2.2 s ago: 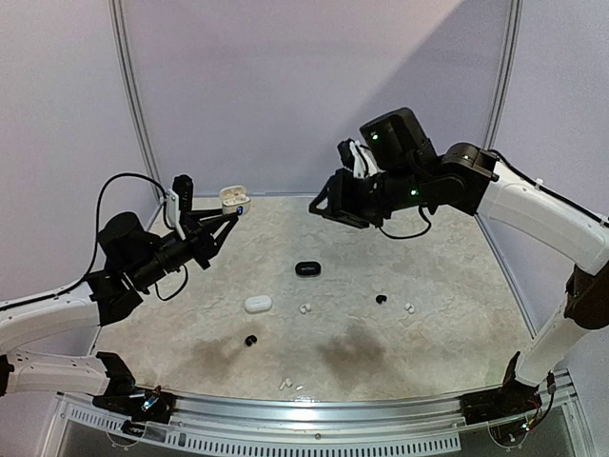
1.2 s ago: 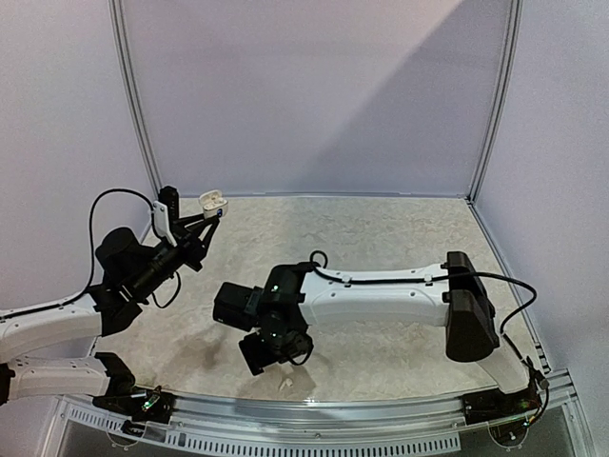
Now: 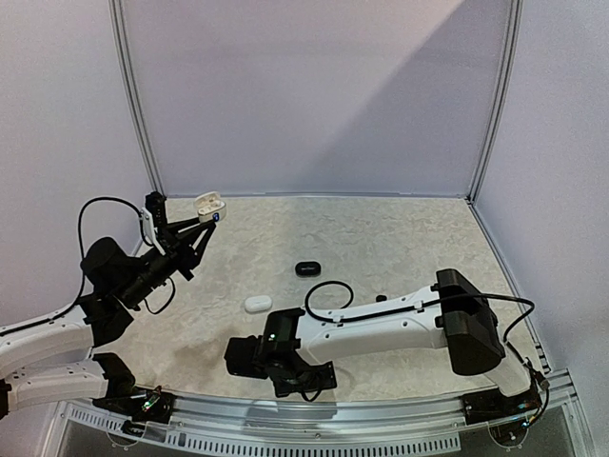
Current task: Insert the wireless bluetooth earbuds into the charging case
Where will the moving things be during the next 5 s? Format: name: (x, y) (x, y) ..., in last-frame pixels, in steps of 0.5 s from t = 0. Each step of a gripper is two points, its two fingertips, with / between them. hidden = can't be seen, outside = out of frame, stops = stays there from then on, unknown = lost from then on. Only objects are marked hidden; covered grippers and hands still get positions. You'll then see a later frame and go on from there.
cream charging case: (210, 208) (210, 208) (210, 208) (210, 208) (210, 208) (210, 207) (209, 203) (198, 197) stops
cream earbud: hidden hidden (303, 381) (303, 381) (303, 381) (303, 380) hidden (179, 170) (184, 172) (184, 182) (185, 185)
robot's left gripper: (208, 219)/(213, 223) (208, 219)/(213, 223) (208, 219)/(213, 223) (208, 219)/(213, 223) (208, 219)/(213, 223) (208, 219)/(213, 223) (208, 216)/(213, 221) (201, 205)/(207, 211) (195, 199)/(201, 205) (195, 198)/(201, 204) (198, 203)/(204, 209)
robot's right gripper: (294, 384)/(326, 378) (288, 381)/(316, 371) (292, 377)/(308, 370) (295, 378)/(306, 373) (293, 379)/(304, 374) (297, 379)/(303, 376) (261, 295)/(269, 294) (176, 160)/(183, 159) (176, 170)/(183, 168) (178, 184)/(185, 182) (180, 194)/(187, 193)

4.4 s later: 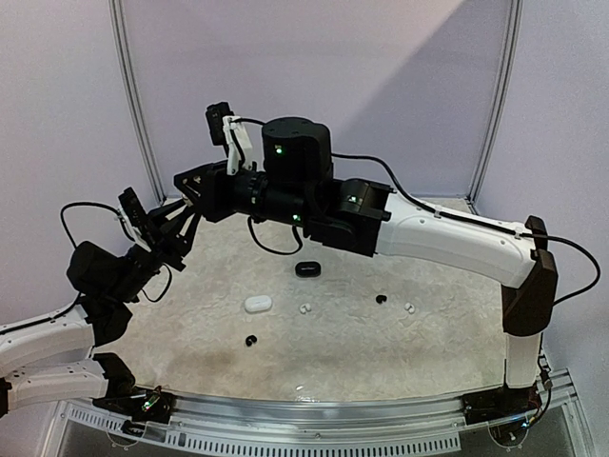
cream earbud: (184, 181) (185, 185) (187, 188) (188, 188) (191, 181) (191, 186) (191, 189) stops
robot's right gripper: (177, 180)/(184, 179) (179, 190)/(186, 188) (181, 193)/(187, 191) (185, 178)/(191, 176) (187, 176)/(194, 175) (188, 183)/(195, 181) (187, 186)/(194, 185) (187, 188)/(193, 187) (189, 190)/(198, 188) (190, 188)/(200, 187) (185, 190)/(202, 187)

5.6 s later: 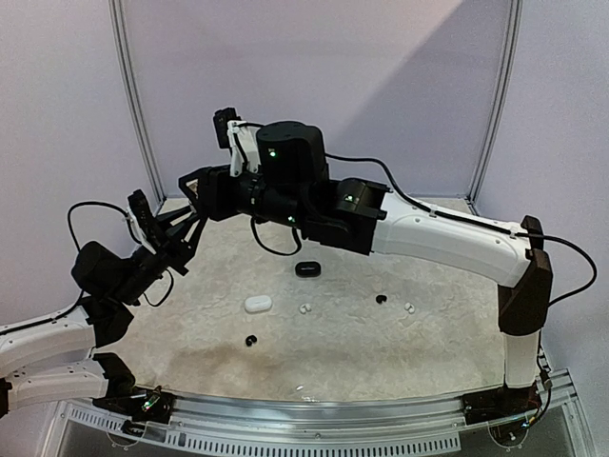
cream charging case: (200, 194) (219, 215) (235, 225) (251, 223) (243, 241) (237, 253) stops
cream earbud: (194, 187) (214, 217) hidden hidden hidden hidden hidden hidden hidden hidden hidden
robot's left gripper: (201, 206)/(206, 212) (211, 217)/(216, 224) (230, 225)/(234, 235) (243, 226)/(247, 234) (236, 239)/(241, 236) (228, 260)/(237, 247) (195, 251)/(220, 235) (172, 219)/(198, 220) (169, 227)/(195, 230) (169, 226)/(195, 229) (166, 218)/(189, 223)
robot's right gripper: (182, 182)/(206, 177) (192, 179)/(216, 173) (220, 207)/(242, 200) (256, 219)/(280, 212) (355, 181)/(375, 183) (329, 207)/(352, 207) (314, 250)/(332, 232) (319, 281)/(321, 254) (314, 281)/(315, 260) (311, 276)/(312, 265) (313, 271)/(314, 260)

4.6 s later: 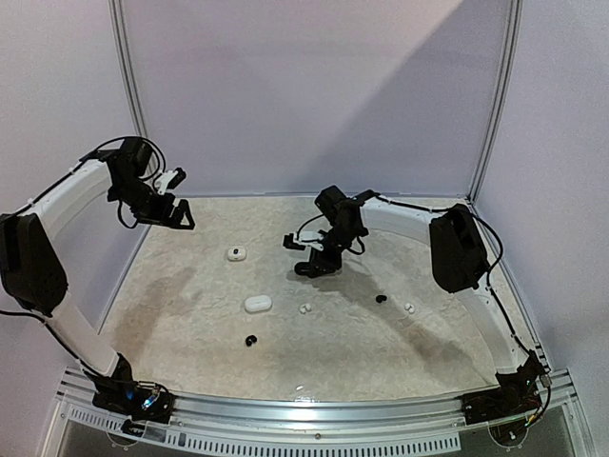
black charging case: (306, 268) (312, 253) (270, 182) (240, 172) (231, 174) (228, 179) (233, 196) (230, 202) (227, 208) (231, 193) (237, 187)
robot's left gripper: (168, 223)/(193, 227) (164, 210)/(185, 213) (198, 174)/(214, 179) (222, 170)/(227, 178) (224, 176)/(225, 179) (217, 180)/(219, 186) (222, 194)/(222, 204) (224, 201)/(224, 211) (225, 193)/(223, 227) (227, 194)/(224, 219) (228, 190)/(222, 217)
robot's right gripper: (311, 276)/(311, 265) (315, 260)/(317, 248) (266, 167)/(270, 147) (241, 181)/(241, 159) (235, 186)/(236, 163) (240, 224)/(253, 165) (251, 204)/(265, 169) (238, 215)/(243, 201) (236, 217)/(239, 207) (240, 201)/(243, 190) (246, 198)/(250, 187)

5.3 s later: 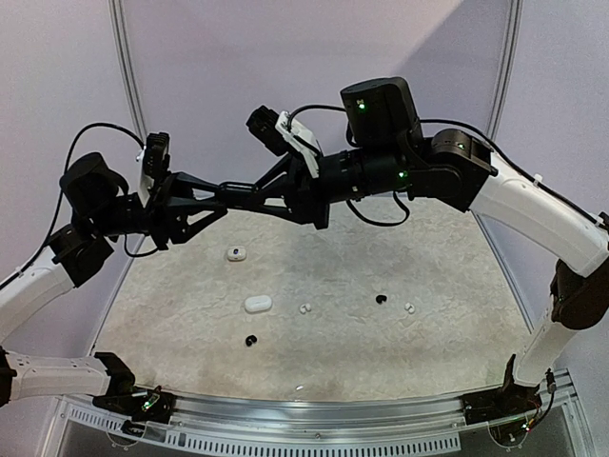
black charging case: (239, 194) (238, 194) (236, 198) (234, 196) (234, 198) (233, 201) (235, 208) (237, 212) (238, 208) stops
robot's left gripper: (228, 193)/(225, 208) (234, 196)/(230, 215) (235, 200)/(232, 210) (235, 197)/(232, 213) (234, 200)/(232, 209) (234, 199)/(232, 210) (234, 210)/(234, 223) (234, 218)/(233, 231) (236, 216)/(235, 226) (238, 215)/(237, 223) (241, 219)/(240, 226)
robot's right gripper: (247, 205)/(251, 194) (246, 204)/(250, 193) (244, 211)/(247, 200) (243, 206)/(246, 194) (242, 204)/(245, 193) (240, 209)/(248, 185) (236, 217)/(245, 194) (238, 203)/(248, 181) (239, 201)/(249, 181) (234, 204)/(244, 183) (264, 135)/(284, 129)

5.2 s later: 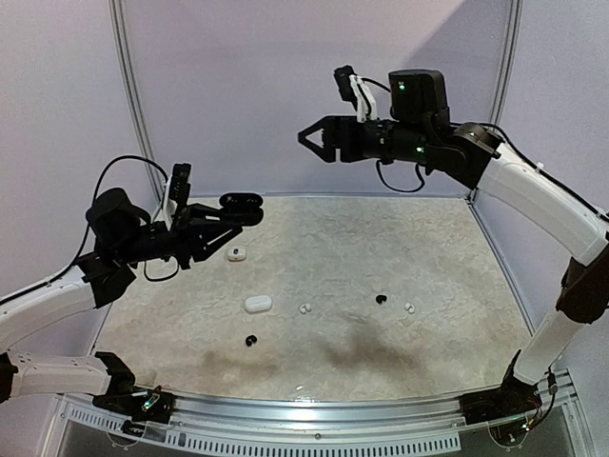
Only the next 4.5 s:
black charging case: (242, 209) (243, 212) (245, 216) (246, 217) (246, 217) (244, 214) (240, 202) (236, 191) stops
black earbud: (381, 299) (381, 299) (381, 299) (381, 300) (381, 302) (371, 289) (339, 242) (305, 195) (276, 180) (249, 169)
robot's left gripper: (240, 219)/(241, 226) (241, 221)/(242, 228) (244, 225)/(245, 231) (245, 226)/(247, 232) (245, 225)/(246, 231) (244, 225)/(246, 231) (242, 218)/(244, 224) (236, 199)/(239, 207) stops
robot's right gripper: (300, 137)/(325, 135) (372, 245)/(383, 243) (379, 285)/(386, 283) (382, 297)/(387, 295) (383, 301)/(389, 299) (382, 307)/(387, 306) (377, 295)/(380, 294) (310, 194)/(313, 193) (279, 174)/(282, 172) (253, 166)/(256, 164)

